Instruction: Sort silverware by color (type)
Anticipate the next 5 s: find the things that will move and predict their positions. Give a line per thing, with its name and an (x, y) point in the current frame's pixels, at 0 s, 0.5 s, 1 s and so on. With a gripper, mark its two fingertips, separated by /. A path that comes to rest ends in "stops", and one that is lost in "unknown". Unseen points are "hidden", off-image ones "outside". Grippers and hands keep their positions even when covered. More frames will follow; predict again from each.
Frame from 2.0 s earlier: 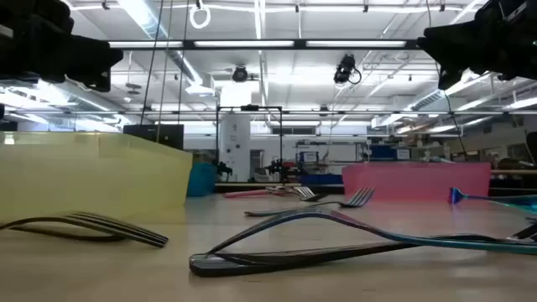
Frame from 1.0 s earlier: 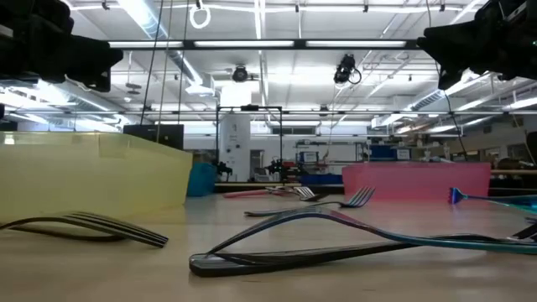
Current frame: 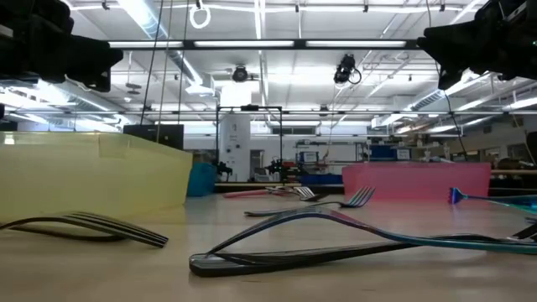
robot's left gripper: (119, 55)/(107, 48) (120, 45)/(108, 38) (123, 54)/(113, 48) (131, 56)/(123, 50) (131, 58)/(124, 51) (131, 55)/(124, 49) (131, 55)/(124, 49) (131, 55)/(124, 49) (135, 44)/(130, 39) (137, 41)/(137, 35) (132, 35)/(131, 28)
robot's right gripper: (422, 36)/(415, 44) (422, 36)/(415, 44) (421, 28)/(416, 37) (429, 16)/(421, 26) (436, 7)/(426, 19) (440, 4)/(429, 16) (431, 8)/(423, 19) (429, 7)/(422, 17) (418, 30)/(411, 41) (413, 26)/(407, 42) (399, 51)/(403, 67)

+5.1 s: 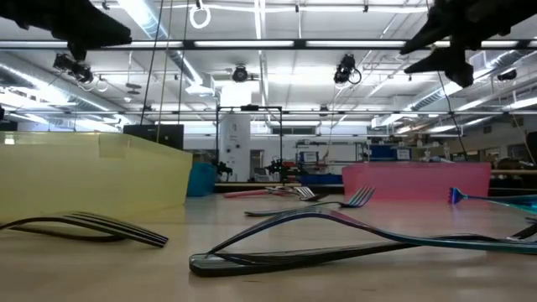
iridescent blue-green fork: (498, 201) (498, 201) (498, 201) (498, 201) (494, 196) (461, 164) (397, 124) (409, 149) hidden hidden hidden
robot's left gripper: (132, 42)/(132, 35) (145, 73)/(145, 68) (154, 69)/(154, 65) (154, 69)/(154, 66) (154, 69)/(154, 65) (154, 69)/(154, 65) (154, 69)/(154, 65) (154, 69)/(154, 65) (154, 69)/(154, 65) (154, 69)/(154, 65) (158, 58)/(157, 53)
robot's right gripper: (399, 58)/(404, 76) (432, 133)/(448, 145) (455, 174)/(474, 177) (459, 201)/(476, 200) (469, 205)/(470, 205) (416, 156)/(417, 156) (376, 120)/(376, 120) (400, 153)/(400, 152) (400, 169)/(400, 169) (399, 170)/(400, 168) (377, 149)/(379, 147)

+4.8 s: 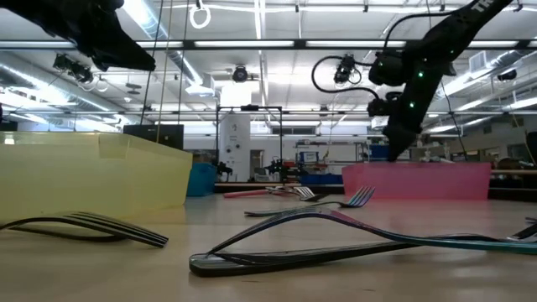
robot's left gripper: (155, 66)/(155, 61) (163, 50)/(161, 43) (182, 67)/(178, 59) (201, 65)/(193, 56) (120, 64)/(102, 50) (8, 110)/outside outside outside outside outside outside
robot's right gripper: (389, 160)/(391, 158) (360, 129)/(361, 127) (351, 113)/(353, 111) (351, 113)/(353, 111) (346, 110)/(348, 108) (342, 105)/(344, 105) stops

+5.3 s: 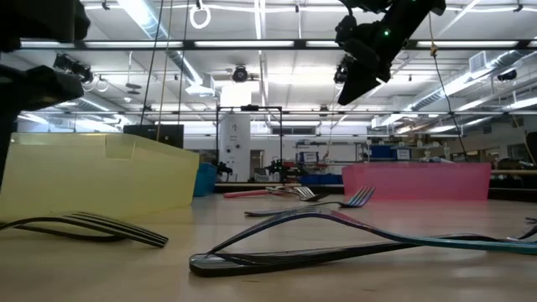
black metal utensil: (40, 232) (41, 231) (43, 216) (43, 160) (79, 133) (116, 106) (111, 149) (105, 163) (97, 164) hidden hidden
robot's left gripper: outside outside outside outside (54, 82)/(53, 82) (119, 107)/(118, 107) (111, 154)/(111, 154) (121, 155)/(121, 154) (115, 151)/(115, 151) (116, 170)/(116, 169) (112, 173)/(111, 173)
robot's right gripper: (340, 104)/(343, 105) (340, 104)/(343, 105) (341, 105)/(344, 106) (342, 105)/(344, 107) (342, 105)/(344, 107) (364, 118)/(366, 119) (370, 124)/(372, 124) (378, 129)/(380, 128) (383, 132)/(386, 131) (370, 128)/(374, 128) (366, 127)/(369, 127)

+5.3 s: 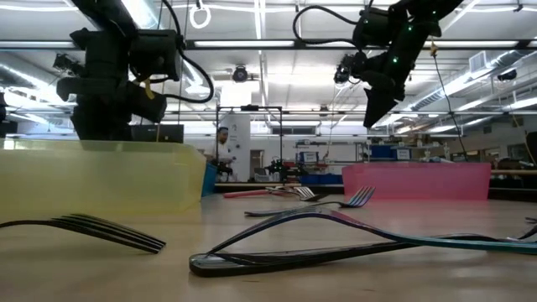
robot's left gripper: (102, 175)/(99, 173) (115, 171)/(111, 169) (118, 171)/(115, 169) (118, 170)/(115, 168) (118, 170)/(115, 168) (118, 170)/(115, 168) (120, 170)/(117, 168) (121, 170)/(118, 168) (125, 170)/(122, 167) (125, 170)/(123, 167) (130, 167)/(128, 163)
robot's right gripper: (366, 127)/(368, 127) (364, 125)/(367, 127) (365, 119)/(369, 125) (429, 121)/(435, 127) (506, 95)/(510, 105) outside outside outside outside outside outside

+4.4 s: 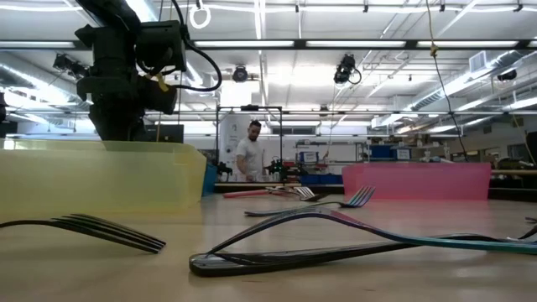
pink-handled silver fork: hidden hidden hidden (375, 121) (328, 93) (319, 89) (319, 89) (315, 87) (312, 85) stops
robot's left gripper: (125, 169)/(122, 167) (124, 169)/(122, 165) (165, 145)/(164, 139) (257, 59)/(258, 50) (274, 57)/(277, 50) (286, 63)/(291, 57) (296, 60)/(302, 56) (296, 56)/(301, 51) (295, 55)/(299, 51) stops
robot's right gripper: outside outside (460, 144)/(460, 144) (355, 111)/(356, 112) (310, 81)/(311, 81) (310, 81)/(312, 82) (311, 81)/(312, 82) (308, 79)/(309, 79) (303, 76)/(305, 76) stops

